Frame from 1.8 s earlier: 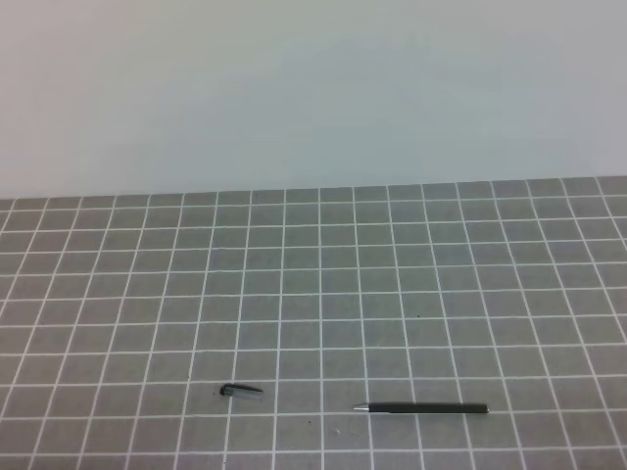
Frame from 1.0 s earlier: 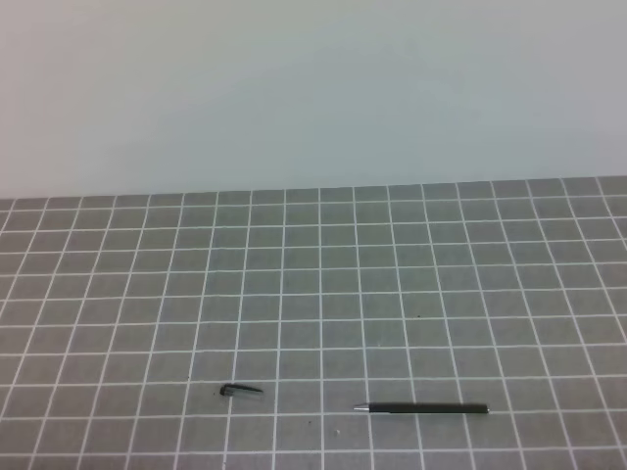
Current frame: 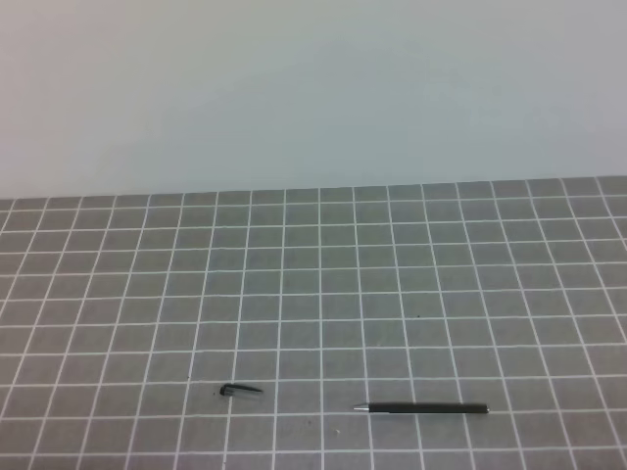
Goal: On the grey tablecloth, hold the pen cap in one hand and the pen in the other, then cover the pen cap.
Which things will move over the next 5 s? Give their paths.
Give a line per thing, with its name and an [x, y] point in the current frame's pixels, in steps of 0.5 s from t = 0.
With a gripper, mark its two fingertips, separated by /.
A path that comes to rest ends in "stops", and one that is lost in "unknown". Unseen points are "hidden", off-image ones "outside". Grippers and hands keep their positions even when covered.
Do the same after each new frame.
left gripper: outside outside outside outside outside outside outside outside [32, 372]/[39, 380] [77, 388]/[84, 395] [73, 379]/[81, 386]
right gripper: outside outside outside outside outside outside outside outside outside [503, 353]/[525, 365] [481, 403]/[506, 400]

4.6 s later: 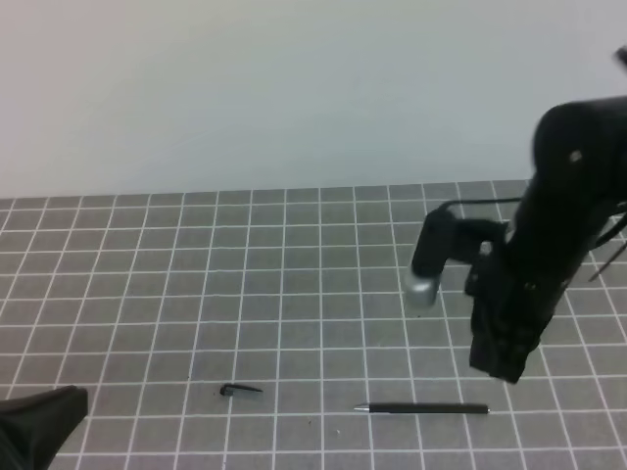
black pen: [422, 408] [422, 408] [422, 408] [422, 408] [430, 406] [446, 396] [416, 353] [434, 346] [439, 341] [445, 337] [445, 337]
left gripper: [77, 389]/[85, 396] [72, 377]/[80, 384] [72, 377]/[80, 384] [70, 374]/[79, 380] [68, 370]/[78, 376] [69, 364]/[78, 370] [124, 301]/[129, 309] [158, 285]/[165, 292] [173, 341]/[193, 336] [188, 398]/[222, 381] [192, 412]/[224, 396]
right gripper: [480, 366]/[507, 379] [481, 412]/[506, 405] [481, 418]/[490, 400] [482, 420]/[485, 400] [489, 423]/[487, 406] [510, 409]/[506, 397] [479, 373]/[479, 360] [485, 369]/[485, 355] [486, 367]/[488, 353] stops

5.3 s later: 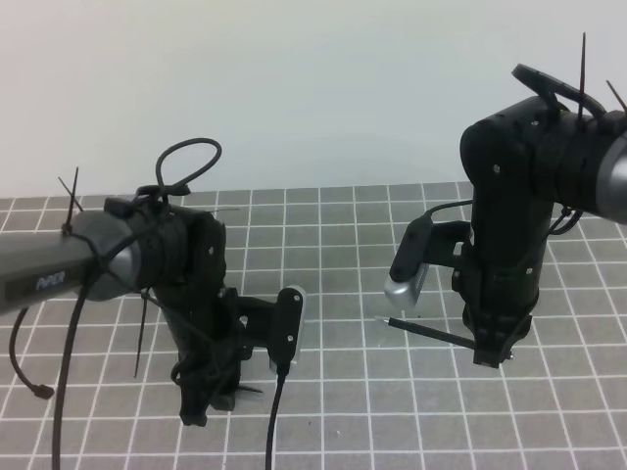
black pen: [445, 337] [437, 341] [429, 345] [422, 348] hidden hidden hidden [341, 468] hidden [341, 468] [326, 468]
clear pen cap with black clip: [241, 392] hidden hidden hidden hidden hidden [250, 434] [252, 437] [253, 438] [253, 438] [248, 435]
left gripper: [194, 421]/[224, 404] [180, 382]/[202, 373] [165, 343]/[179, 341] [159, 318]/[166, 322] [186, 348]/[195, 356] [212, 379]/[224, 391] [230, 399]/[243, 413] [234, 404]/[246, 416] [234, 404]/[246, 417] [234, 404]/[246, 417] [228, 402]/[241, 415]
right gripper: [487, 364]/[491, 351] [483, 375]/[488, 362] [480, 387]/[485, 373] [477, 396]/[482, 382] outside outside outside outside outside outside outside

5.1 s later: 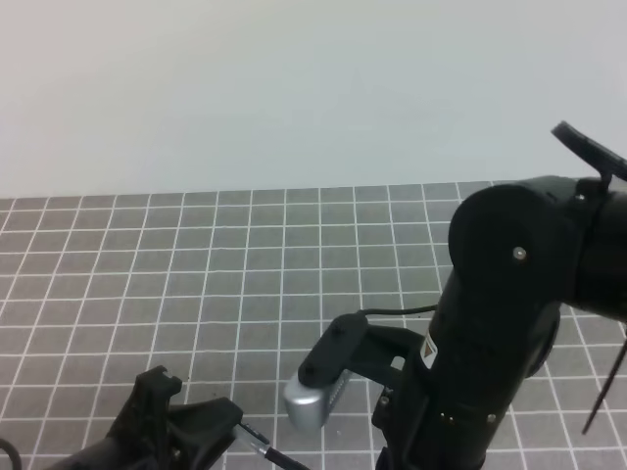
black pen: [323, 468] [318, 468] [313, 468] [310, 468] [308, 468] [306, 468] [323, 445] [345, 416] [368, 302] [367, 343] [367, 345]
clear pen cap with black clip: [247, 435] [247, 435] [247, 435] [245, 434] [244, 432] [242, 430] [261, 406] [284, 377] [354, 259] [362, 300] [363, 304]
left gripper: [227, 401]/[240, 414] [227, 402]/[240, 415] [227, 402]/[239, 415] [223, 401]/[236, 414] [222, 401]/[235, 413] [221, 400]/[233, 412] [234, 399]/[239, 426] [252, 399]/[247, 446] [209, 341]/[219, 349] [196, 306]/[206, 314] [201, 308]/[211, 316]
right gripper: outside outside [375, 468]/[380, 468] [372, 468]/[377, 468] [371, 468]/[376, 468] [370, 468]/[375, 468] [372, 467]/[378, 460] [374, 463]/[382, 447] [391, 363]/[387, 351] [373, 393]/[370, 380] [370, 392]/[375, 387]

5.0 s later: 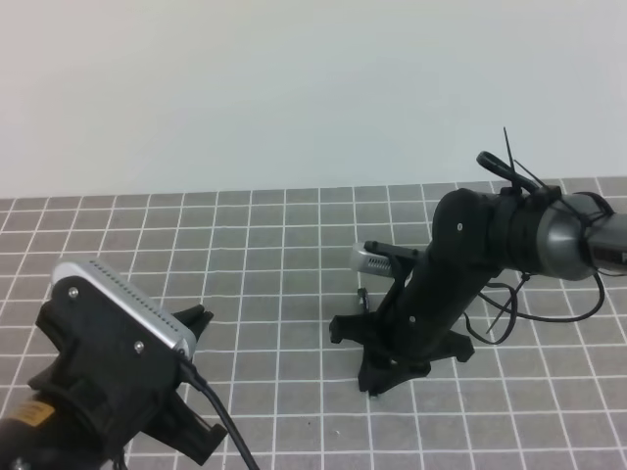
black pen: [367, 345] [362, 345] [354, 348] stops
clear pen cap with black clip: [363, 304] [358, 304] [349, 305] stops
left gripper: [201, 308]/[211, 316] [197, 288]/[207, 296] [193, 284]/[204, 292] [195, 283]/[205, 291] [219, 297]/[229, 305] [274, 371]/[281, 383] [274, 359]/[285, 373] [233, 333]/[246, 346] [187, 310]/[200, 320] [174, 296]/[187, 305] [166, 290]/[178, 300]
right gripper: [370, 392]/[375, 387] [361, 375]/[386, 377] [380, 341]/[409, 338] [390, 229]/[400, 231] [395, 159]/[403, 165] [515, 275]/[522, 288] outside outside outside outside outside

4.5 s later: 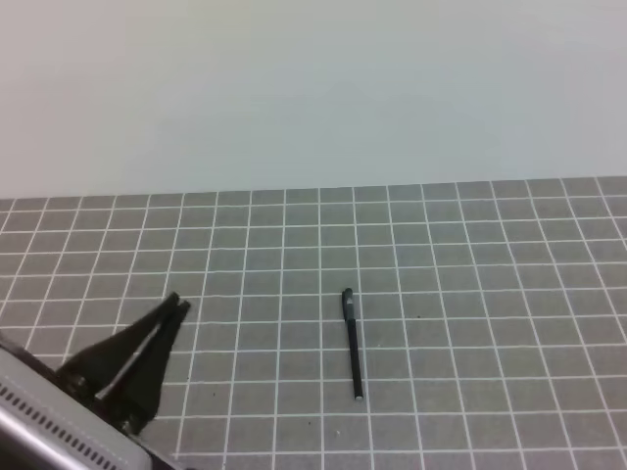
left gripper: [174, 296]/[187, 305] [166, 290]/[178, 300] [173, 294]/[186, 304] [179, 286]/[193, 297] [135, 263]/[151, 272] [94, 258]/[111, 265] outside outside outside outside outside

